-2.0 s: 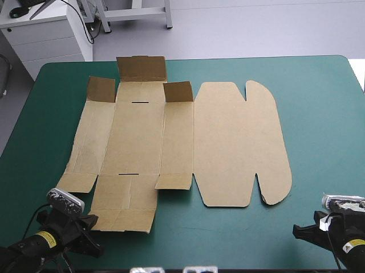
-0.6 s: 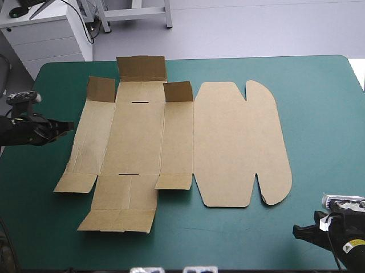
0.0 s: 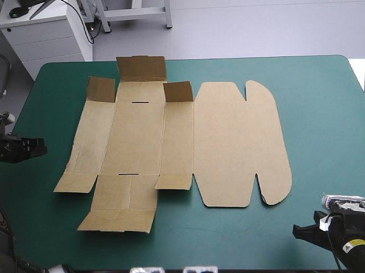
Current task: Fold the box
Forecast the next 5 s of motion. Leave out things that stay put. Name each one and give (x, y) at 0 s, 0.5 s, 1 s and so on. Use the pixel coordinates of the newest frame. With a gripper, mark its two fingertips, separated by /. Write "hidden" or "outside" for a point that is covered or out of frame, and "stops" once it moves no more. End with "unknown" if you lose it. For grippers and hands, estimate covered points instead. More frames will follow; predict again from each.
brown cardboard box: (173, 144) (173, 144) (174, 144) (174, 145) (176, 145) (177, 146) (175, 147) (173, 149) (173, 153) (183, 160) (202, 172)
left gripper: (47, 149)/(46, 152) (77, 151)/(73, 154) (79, 154)/(76, 154) (79, 153)/(76, 153) (82, 153)/(78, 153) (86, 155)/(83, 157) (89, 154)/(87, 156) (93, 153)/(90, 155) (96, 143)/(94, 144) (113, 121)/(110, 118) (157, 114)/(156, 110)

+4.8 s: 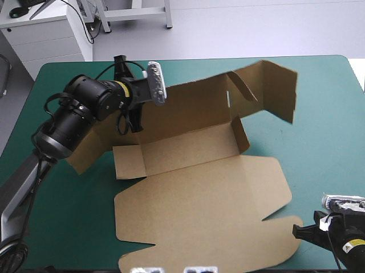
brown cardboard box: (198, 164) (209, 185) (217, 188) stops
left gripper: (143, 111)/(141, 107) (181, 119)/(181, 115) (185, 127)/(185, 124) (187, 130)/(187, 126) (188, 130)/(187, 126) (186, 129)/(186, 125) stops
right gripper: (314, 215)/(316, 212) (316, 212)/(318, 208) (324, 168)/(326, 164) (312, 126)/(313, 123) (299, 106)/(300, 103) (292, 116)/(293, 114) (284, 135)/(285, 133) (275, 155)/(280, 147) (271, 157)/(280, 147) (267, 153)/(278, 144) (264, 138)/(272, 136)

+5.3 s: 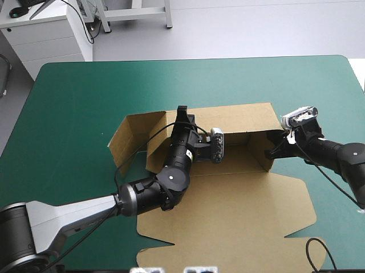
brown cardboard box: (216, 184) (216, 184) (216, 185) (217, 185) (217, 185) (214, 187) (211, 188) (208, 189) (206, 187) (205, 185) (204, 184)
left gripper: (187, 126)/(186, 122) (188, 136)/(189, 123) (177, 130)/(164, 113) (165, 124)/(139, 103) (153, 118)/(113, 93) (124, 117)/(95, 100) (93, 116)/(78, 107) (62, 114)/(60, 115) (61, 118)/(60, 119) (62, 122)/(61, 123) (63, 125)/(62, 126)
right gripper: (266, 135)/(272, 134) (267, 135)/(273, 134) (265, 134)/(271, 133) (264, 133)/(269, 131) (262, 132)/(268, 130) (259, 131)/(264, 130) (255, 130)/(260, 129) (252, 130)/(257, 129) (251, 116)/(259, 115) (250, 101)/(261, 101) (248, 105)/(261, 105)

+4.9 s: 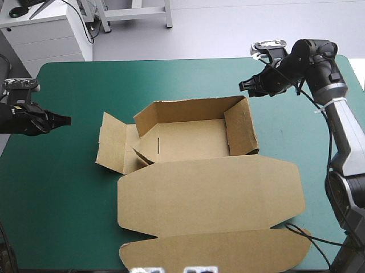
brown cardboard box: (204, 184) (204, 184) (204, 180) (219, 140) (218, 126) (207, 127) (196, 129) (187, 130) (183, 130) (179, 137) (176, 142)
left gripper: (63, 124)/(62, 125) (64, 126)/(63, 127) (68, 123)/(67, 124) (84, 108)/(84, 111) (95, 99)/(94, 102) (101, 94)/(101, 96) (106, 93)/(106, 95) (110, 97)/(110, 99) (111, 99)/(111, 101) (117, 102)/(117, 105) (120, 108)/(119, 111)
right gripper: (250, 95)/(262, 95) (242, 128)/(256, 127) (243, 128)/(251, 126) (278, 99)/(284, 99) (283, 86)/(289, 86) (268, 83)/(275, 83) (254, 80)/(260, 81) (242, 79)/(248, 80) (235, 78)/(241, 78) (226, 83)/(232, 83) (220, 86)/(226, 86)

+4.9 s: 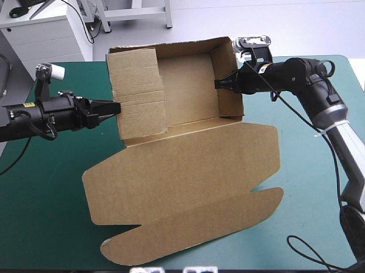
brown cardboard box: (179, 140) (163, 153) (150, 158) (160, 165) (170, 176) (169, 192) (169, 191) (168, 190) (169, 192) (174, 195) (175, 194)
left gripper: (121, 106)/(120, 110) (112, 116)/(112, 119) (95, 117)/(93, 121) (103, 119)/(91, 121) (119, 124)/(110, 124) (127, 134)/(116, 134) (130, 137)/(118, 136) (133, 140)/(120, 138) (137, 146)/(117, 141) (141, 150)/(116, 144) (142, 135)/(111, 129)
right gripper: (222, 85)/(229, 85) (205, 94)/(212, 93) (191, 98)/(197, 97) (199, 106)/(205, 106) (211, 116)/(217, 115) (214, 136)/(220, 136) (215, 139)/(222, 139) (215, 141)/(224, 141) (214, 143)/(230, 144) (212, 136)/(231, 136) (212, 123)/(231, 124)

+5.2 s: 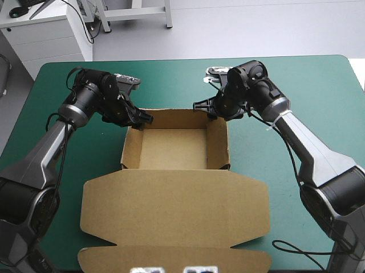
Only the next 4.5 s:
brown cardboard box: (176, 193) (176, 193) (176, 193) (178, 193) (209, 180) (264, 161) (316, 159) (320, 159) stops
left gripper: (141, 129)/(108, 122) (131, 109)/(101, 106) (91, 122)/(73, 123) (81, 191)/(72, 193) (77, 223)/(73, 226) (79, 225)/(75, 228) (79, 225)/(75, 228) (79, 225)/(75, 228) (80, 220)/(76, 224) (79, 221)/(75, 224)
right gripper: (212, 118)/(230, 119) (223, 108)/(240, 108) (222, 127)/(237, 127) (222, 136)/(231, 135) (255, 127)/(261, 127) (315, 109)/(321, 110) (364, 122)/(364, 123) outside (364, 116)/(364, 120) (340, 154)/(350, 150)

